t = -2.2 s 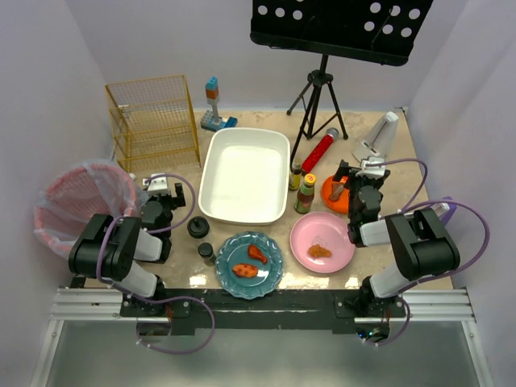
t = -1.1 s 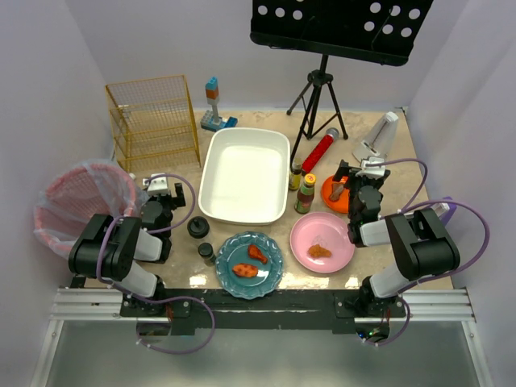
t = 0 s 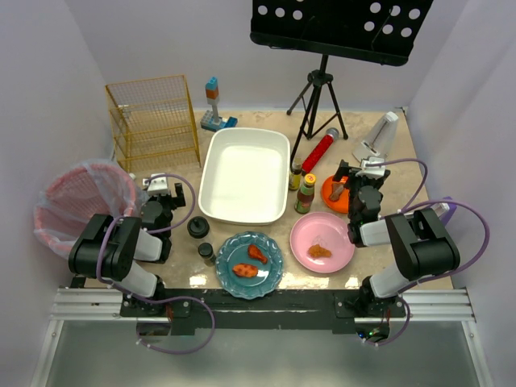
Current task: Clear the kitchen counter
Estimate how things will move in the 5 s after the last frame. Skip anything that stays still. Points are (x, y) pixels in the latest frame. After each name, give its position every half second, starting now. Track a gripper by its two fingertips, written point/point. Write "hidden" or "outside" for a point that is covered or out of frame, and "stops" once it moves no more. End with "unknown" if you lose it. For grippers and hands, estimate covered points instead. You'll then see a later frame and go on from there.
robot's left gripper: (148, 187)/(176, 184) (148, 187)/(176, 184) (148, 187)/(176, 184) (142, 180)/(170, 175) (148, 166)/(176, 163) (176, 148)/(204, 149) (169, 136)/(197, 133) (165, 148)/(193, 144) (176, 150)/(202, 148) (228, 148)/(251, 155) (269, 168)/(292, 180)
robot's right gripper: (342, 160)/(370, 164) (343, 158)/(371, 163) (351, 117)/(379, 127) (348, 119)/(376, 129) (345, 123)/(373, 131) (342, 124)/(369, 132) (342, 128)/(369, 136) (339, 133)/(366, 140) (338, 135)/(364, 142) (336, 136)/(362, 145) (340, 133)/(365, 146)

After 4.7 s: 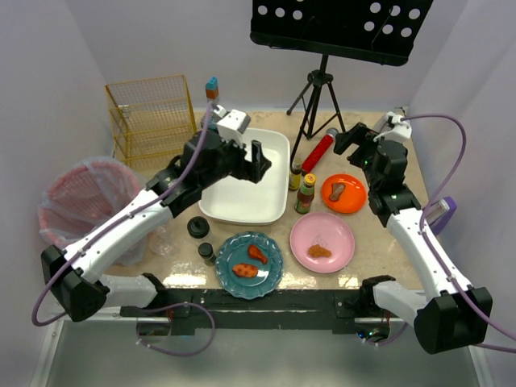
sauce bottle with green label and yellow cap: (306, 194) (306, 194) (306, 194) (306, 194) (306, 194) (306, 194) (303, 192) (299, 189) (294, 186) (246, 156) (194, 127)
robot's left gripper: (247, 154)/(270, 163) (281, 169)/(303, 182) (293, 174)/(315, 187) (300, 172)/(319, 184) (305, 175)/(318, 184) (308, 178)/(316, 184) (309, 177)/(318, 183) (308, 178)/(317, 184) (301, 170)/(310, 176) (244, 135)/(256, 140) (161, 90)/(174, 90)

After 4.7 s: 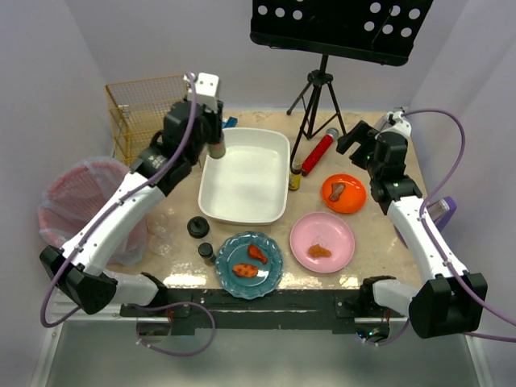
sauce bottle with green label and yellow cap: (214, 137) (179, 120) (144, 103) (137, 98) (132, 106) (133, 114) (135, 124) (138, 130) (141, 133) stops
robot's left gripper: (206, 114)/(218, 116) (138, 85)/(151, 84) (128, 81)/(140, 80) (118, 74)/(130, 72) (116, 88)/(127, 86) (116, 95)/(127, 93) (120, 104)/(130, 102) (124, 112)/(134, 110) (125, 115)/(135, 113) (122, 117)/(139, 113) (109, 108)/(136, 101)
robot's right gripper: (340, 139)/(364, 152) (341, 138)/(365, 150) (339, 139)/(362, 151) (336, 141)/(359, 153) (333, 141)/(356, 152) (333, 141)/(356, 152) (331, 142)/(354, 153) stops

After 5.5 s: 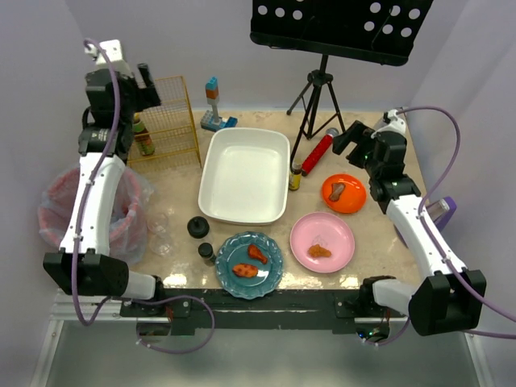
small yellow-label bottle: (295, 177) (295, 177) (295, 177) (295, 177) (295, 177) (295, 177) (294, 174) (280, 149) (227, 124) (156, 104) (151, 104)
robot's left gripper: (122, 91)/(153, 86) (233, 129)/(258, 137) (277, 157)/(297, 169) (289, 152)/(309, 164) (291, 156)/(306, 165) (294, 158)/(304, 164) (298, 160)/(305, 165) (303, 142)/(310, 147) (194, 82)/(204, 83) (146, 81)/(156, 80) (137, 82)/(147, 80)
robot's right gripper: (334, 139)/(358, 150) (334, 144)/(357, 156) (335, 162)/(357, 175) (337, 163)/(358, 176) stops

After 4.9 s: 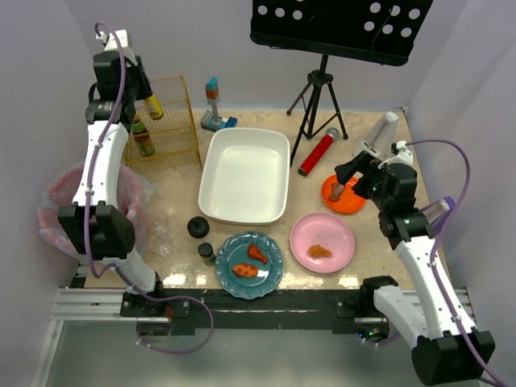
small yellow-label bottle: (151, 103) (150, 113) (150, 116) (153, 124) (156, 130) (158, 133) (161, 138) stops
robot's left gripper: (137, 82)/(147, 81) (138, 94)/(148, 93) (138, 98)/(148, 97) (141, 107)/(150, 105) (146, 113)/(154, 111) (149, 117)/(158, 115) (151, 123)/(161, 121) (145, 119)/(165, 115) (140, 106)/(161, 101) (162, 150)/(184, 146) (164, 184)/(188, 180)
robot's right gripper: (337, 168)/(359, 179) (334, 170)/(356, 181) (334, 170)/(356, 181) (334, 171)/(356, 182) (334, 171)/(356, 182) (334, 171)/(356, 182) (334, 171)/(356, 182) (334, 171)/(356, 182) (334, 171)/(357, 182) (329, 173)/(349, 179) (275, 182)/(297, 182)

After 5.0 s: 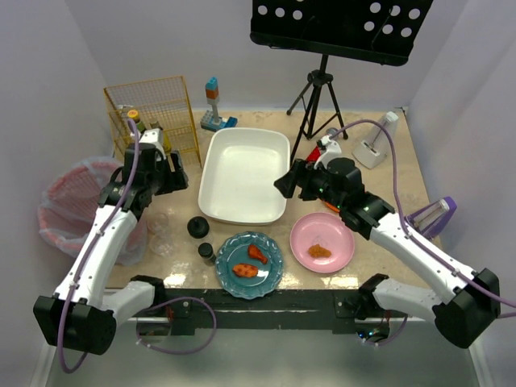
clear jar with black lid: (199, 230) (199, 230) (199, 230) (200, 230) (200, 231) (199, 210) (197, 190) (193, 169) (177, 149) (164, 136) (161, 139)
robot's left gripper: (164, 183)/(187, 179) (180, 204)/(208, 201) (185, 218)/(213, 217) (186, 227)/(213, 228) (190, 227)/(210, 228) (190, 228)/(210, 229) (184, 211)/(204, 213) (180, 159)/(203, 161) (153, 131)/(174, 129) (151, 125)/(171, 122) (152, 132)/(171, 129)
robot's right gripper: (276, 182)/(297, 182) (276, 180)/(297, 181) (278, 183)/(299, 184) (278, 183)/(299, 185) (278, 183)/(300, 185) (278, 183)/(299, 185) (280, 183)/(301, 185) (282, 184)/(303, 186) (286, 183)/(307, 186) stops

